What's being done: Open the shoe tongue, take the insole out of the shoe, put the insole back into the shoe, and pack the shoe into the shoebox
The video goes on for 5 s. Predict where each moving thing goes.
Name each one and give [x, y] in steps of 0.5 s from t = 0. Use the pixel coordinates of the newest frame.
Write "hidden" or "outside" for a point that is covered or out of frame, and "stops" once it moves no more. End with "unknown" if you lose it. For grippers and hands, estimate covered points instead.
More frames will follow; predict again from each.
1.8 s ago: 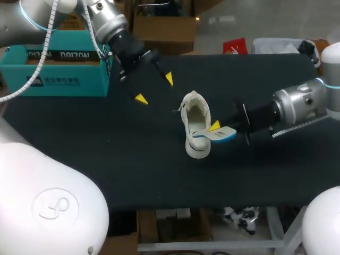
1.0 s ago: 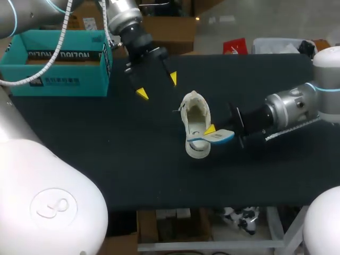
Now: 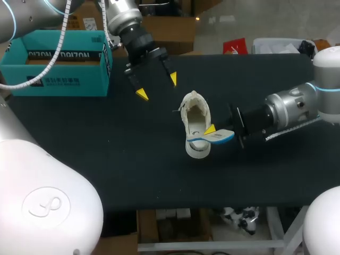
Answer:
white and blue insole: [212, 137] [209, 134] [207, 133] [205, 132] [203, 130] [202, 129] [201, 129] [200, 130] [199, 132] stops
robot's left gripper: [161, 87] [160, 97] [160, 116] [165, 121] [178, 124] [188, 124] [193, 124] [192, 124] [191, 125] [191, 125] [193, 125]
robot's right gripper: [208, 137] [206, 134] [206, 127] [205, 128] [201, 130] [200, 131] [200, 130] [201, 131] [205, 133] stops

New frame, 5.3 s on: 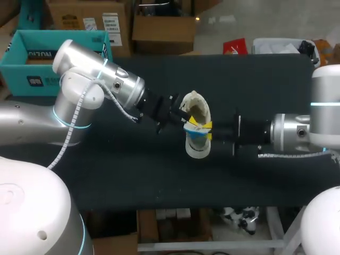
robot's left gripper: [193, 124] [192, 124] [192, 122] [192, 122] [186, 126] [189, 128] [189, 128] [190, 125] [193, 123] [190, 128] [191, 128]

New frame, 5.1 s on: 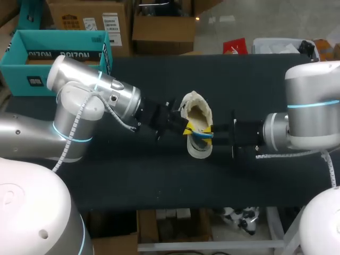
robot's left gripper: [191, 128] [191, 126] [193, 126] [194, 128] [193, 129] [194, 128] [186, 122] [174, 116] [159, 111] [161, 109] [162, 113]
robot's right gripper: [206, 137] [206, 133] [205, 133] [206, 136] [205, 135] [205, 134] [205, 142] [205, 140] [200, 137] [200, 142] [208, 133]

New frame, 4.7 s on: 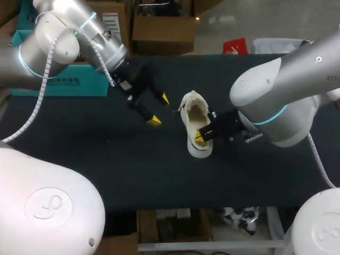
white and black sneaker: [198, 124] [198, 124] [198, 124] [198, 124] [198, 124] [198, 124] [198, 124] [197, 124] [194, 122] [189, 119] [177, 110]
white and blue insole: [198, 126] [198, 126] [198, 126] [198, 126] [198, 126] [198, 126] [198, 126] [198, 126] [194, 125] [189, 124] [175, 115]
robot's left gripper: [161, 110] [163, 114] [168, 115] [171, 114] [172, 115] [181, 123] [185, 119] [187, 119] [186, 116] [187, 113] [178, 102]
robot's right gripper: [199, 139] [213, 130] [222, 128] [232, 122] [237, 115] [254, 116] [256, 115] [271, 117] [272, 120] [274, 119] [275, 116]

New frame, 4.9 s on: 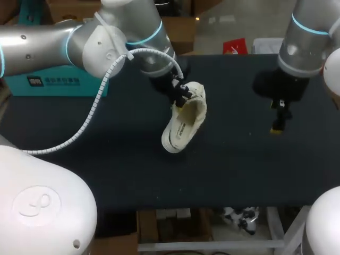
white and black sneaker: [185, 117] [143, 83] [101, 48] [61, 29] [39, 40] [48, 46] [61, 55] [65, 62] [64, 65] stops
white and blue insole: [184, 122] [140, 87] [96, 51] [55, 32] [33, 43] [42, 50] [56, 58] [60, 65] [59, 67] hidden hidden
robot's left gripper: [180, 105] [158, 74] [104, 22] [51, 7] [29, 20] [38, 30] [55, 43] [58, 50] [61, 54] [55, 46] [56, 28]

